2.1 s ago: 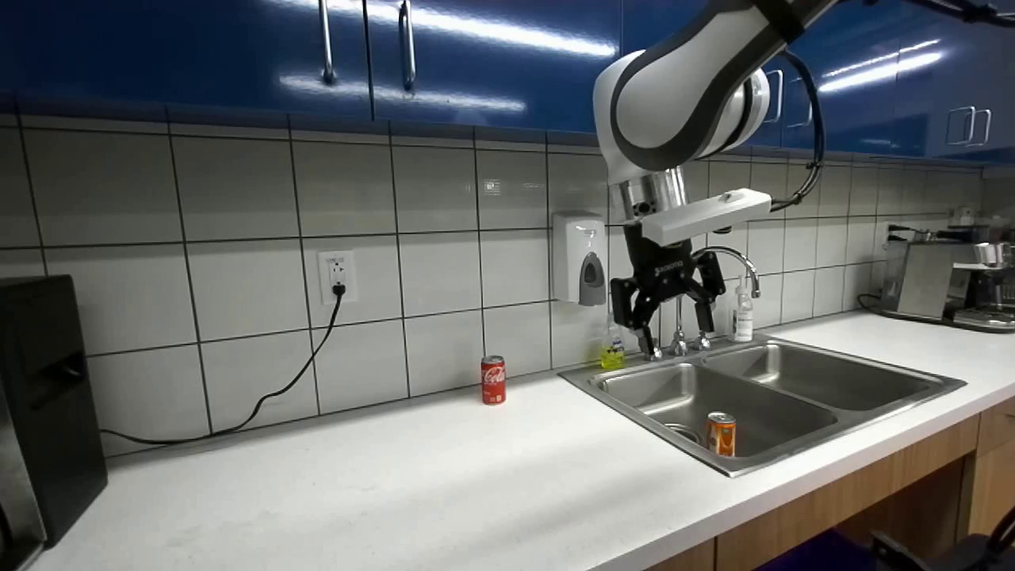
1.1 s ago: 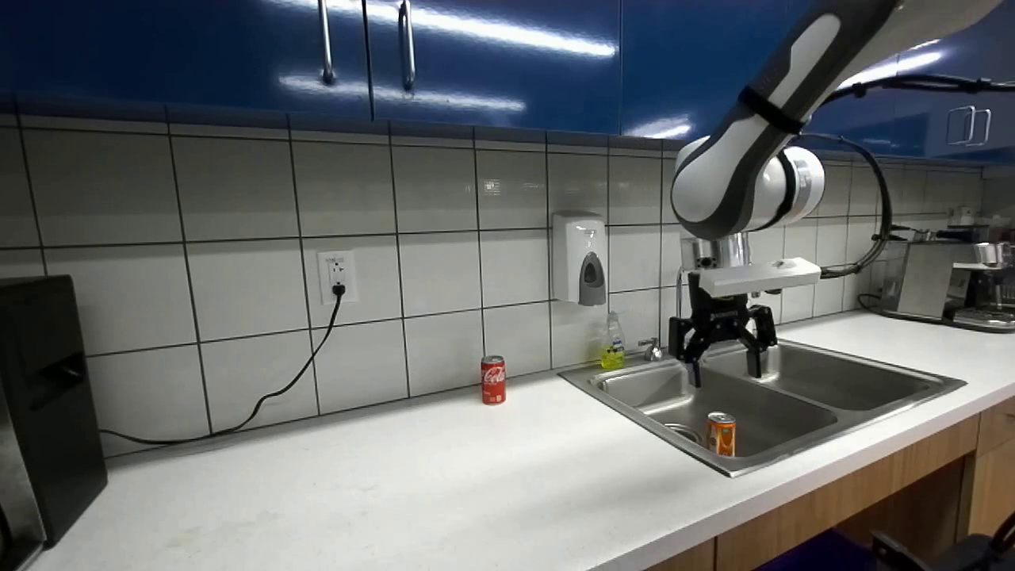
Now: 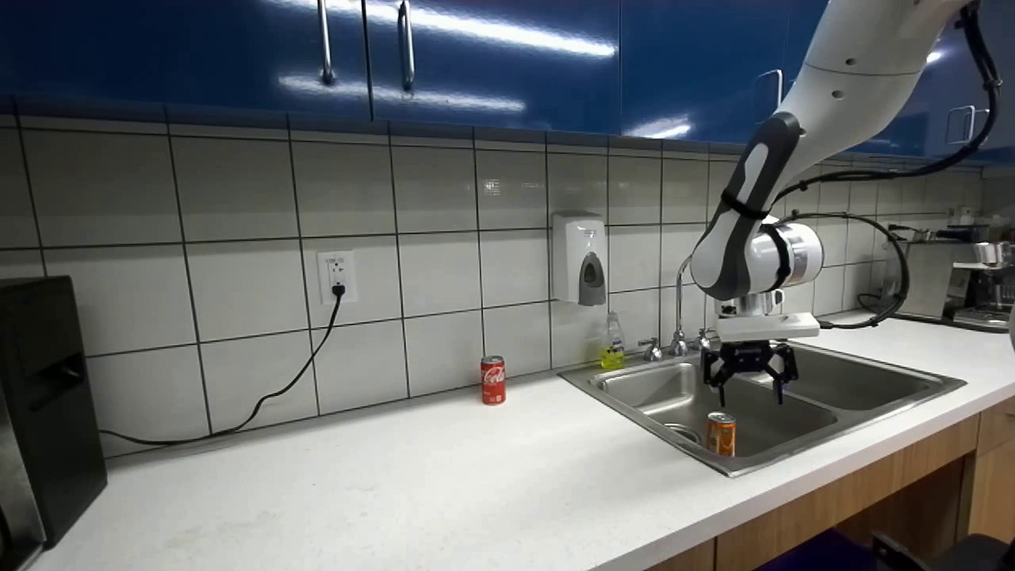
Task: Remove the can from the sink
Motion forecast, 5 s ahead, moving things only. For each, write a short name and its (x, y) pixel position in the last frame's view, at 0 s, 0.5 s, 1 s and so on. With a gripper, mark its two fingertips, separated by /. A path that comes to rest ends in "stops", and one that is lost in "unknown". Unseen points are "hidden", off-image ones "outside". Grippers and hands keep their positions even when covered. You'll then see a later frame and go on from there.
gripper: (776, 402)/(724, 405) (775, 406)/(725, 410) (775, 409)/(725, 413) (771, 414)/(722, 417) (760, 417)/(713, 420) (758, 420)/(713, 421) (749, 421)/(707, 424) (745, 428)/(704, 430) (745, 430)/(704, 433) (742, 433)/(706, 436) (736, 435)/(709, 438)

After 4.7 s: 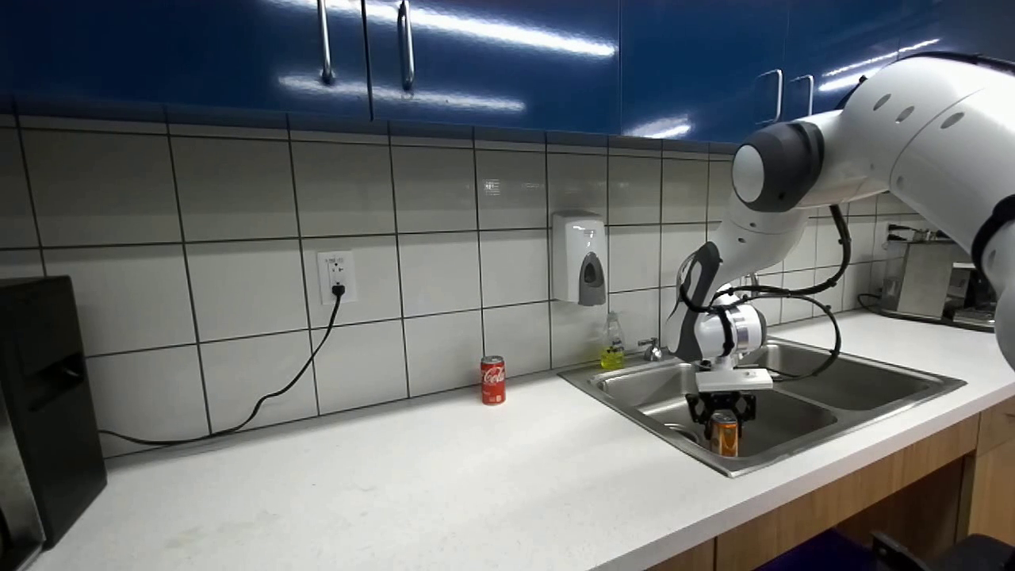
orange soda can: (725, 436) (721, 435) (710, 426) (704, 408) (703, 397) (699, 389) (682, 394) (655, 407) (626, 430) stops
gripper: (738, 436)/(710, 438) (734, 435)/(708, 438) (720, 426)/(694, 428) (716, 404)/(690, 407) (718, 387)/(691, 392) (711, 381)/(685, 389) (695, 384)/(670, 394) (661, 395)/(638, 407) (633, 413)/(611, 427) (627, 419)/(606, 434) (627, 421)/(606, 435)

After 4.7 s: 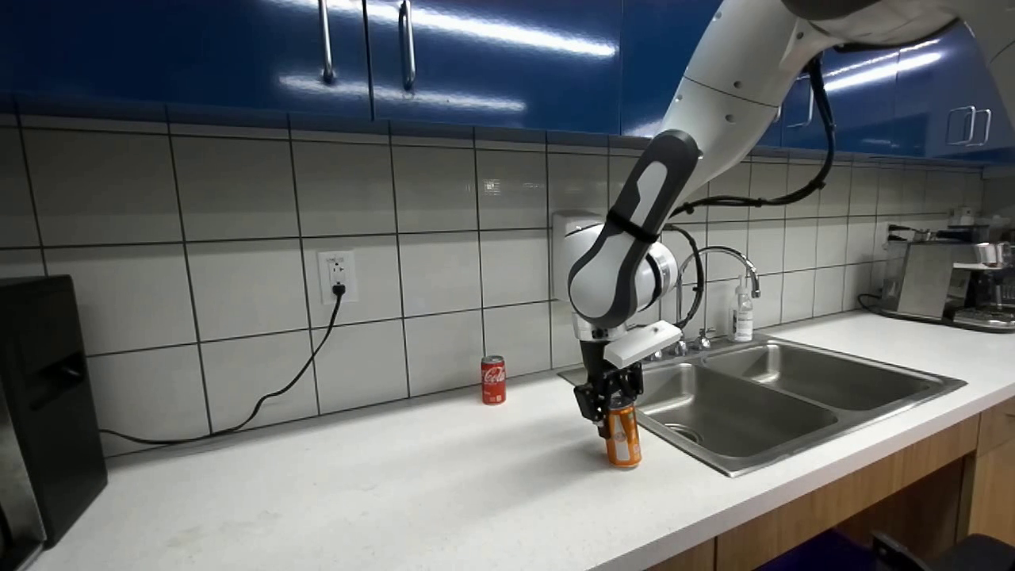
gripper: (627, 421)/(606, 436) (629, 418)/(605, 436) (632, 412)/(601, 434) (631, 407)/(599, 428) (627, 389)/(596, 408) (633, 373)/(599, 391) (660, 371)/(624, 388) (689, 372)/(652, 388) (717, 380)/(678, 396) (730, 380)/(689, 396) (730, 380)/(689, 396)

